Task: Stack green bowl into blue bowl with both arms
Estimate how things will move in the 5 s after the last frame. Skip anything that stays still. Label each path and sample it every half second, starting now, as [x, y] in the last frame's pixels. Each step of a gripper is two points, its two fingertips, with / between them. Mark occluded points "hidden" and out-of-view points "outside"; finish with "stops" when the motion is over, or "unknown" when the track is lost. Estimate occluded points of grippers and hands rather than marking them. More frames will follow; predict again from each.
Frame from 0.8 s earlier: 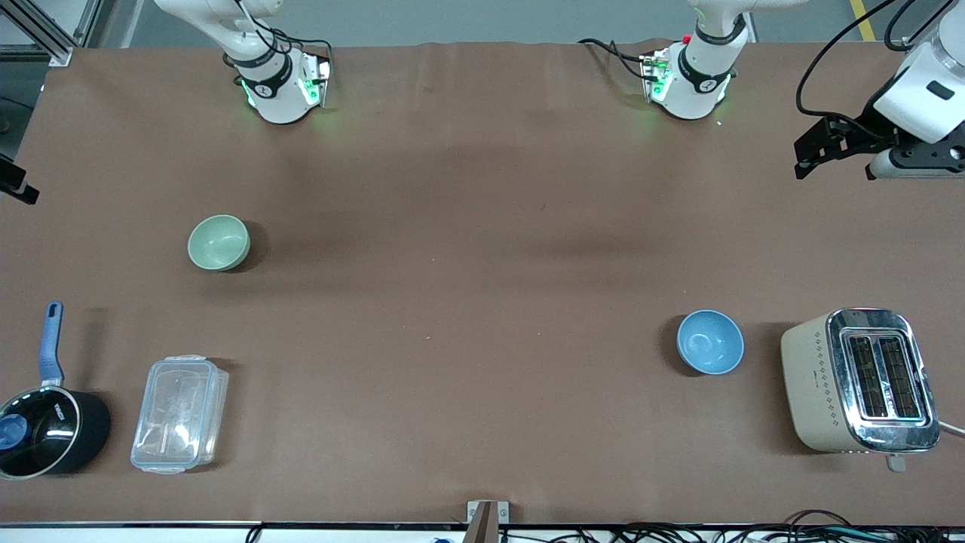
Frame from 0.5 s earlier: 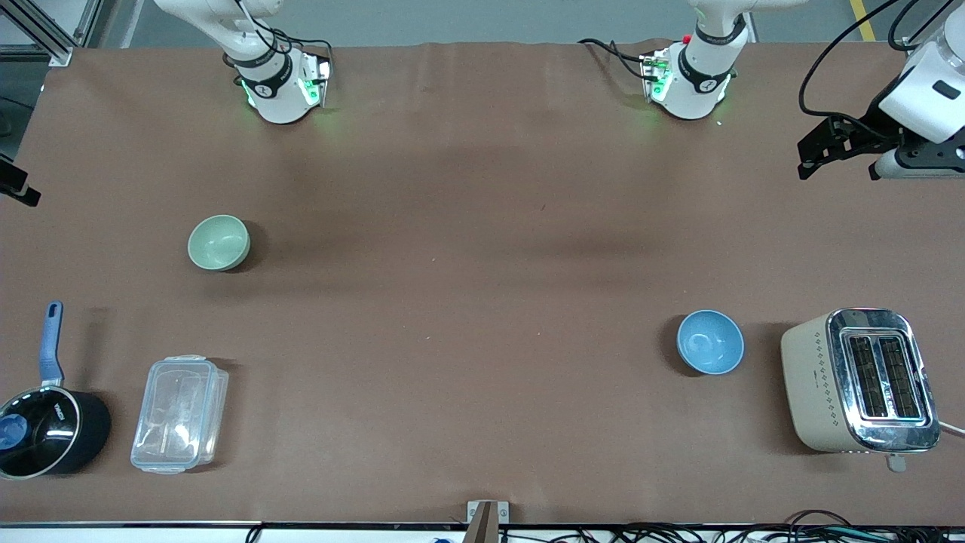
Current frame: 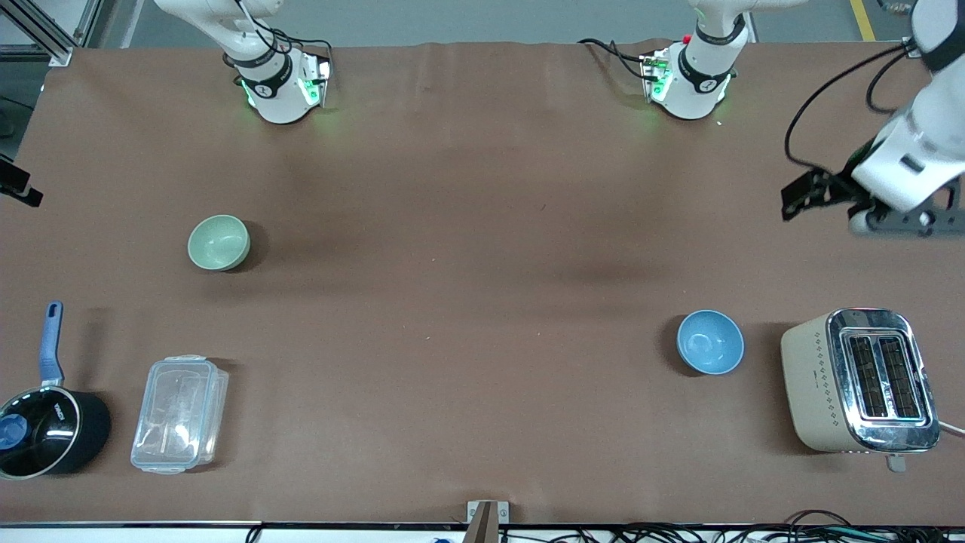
green bowl: [219, 243] [219, 243] [219, 243] [219, 243] [219, 243] [212, 246] [199, 251] [194, 249] [192, 243] [240, 247] [312, 254]
blue bowl: [710, 342] [710, 342] [710, 342] [710, 342] [708, 341] [665, 335] [581, 325] [519, 310] [470, 293] [454, 288] [454, 288]
robot's left gripper: [786, 216]/[846, 218] [740, 297]/[791, 299] [737, 331]/[781, 330] [727, 337]/[760, 338] [726, 342]/[743, 342] [722, 346]/[724, 346] [618, 330]/[619, 330] [524, 299]/[526, 299] [481, 284]/[483, 283] [475, 298]/[501, 291] [619, 311]/[669, 291]
robot's right gripper: outside/[37, 201] [16, 215]/[66, 218] [70, 229]/[102, 230] [135, 246]/[155, 240] [176, 261]/[190, 250] [193, 267]/[201, 263] [183, 270]/[185, 269] [150, 259]/[151, 258] [157, 254]/[159, 254] [202, 257]/[204, 257] [289, 259]/[291, 259]

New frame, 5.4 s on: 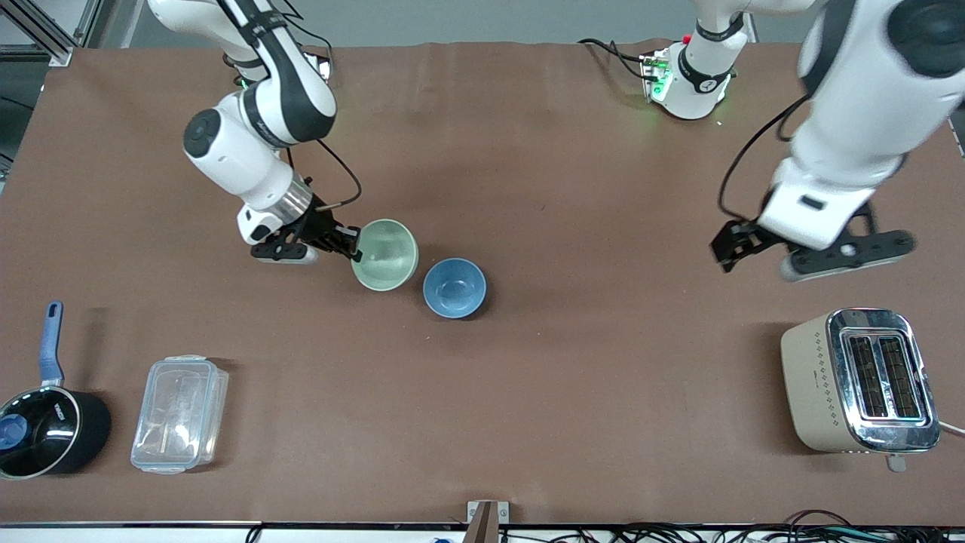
green bowl: [384, 255] [404, 262] [424, 269] [441, 275] [448, 280] [454, 285] stops
robot's left gripper: [725, 268]/[786, 255] [793, 214]/[855, 211] [789, 192]/[850, 190] [791, 194]/[854, 193] [793, 194]/[856, 192] [795, 194]/[858, 192] [794, 201]/[857, 200] stops
robot's right gripper: [356, 258]/[358, 258] [383, 262]/[384, 262] [397, 275]/[399, 275] [408, 281]/[410, 281] [419, 286]/[421, 286] [423, 291]/[425, 291] [417, 294]/[431, 295] [335, 271]/[379, 276] [219, 226]/[267, 239] [74, 221]/[134, 230] outside/[37, 219]

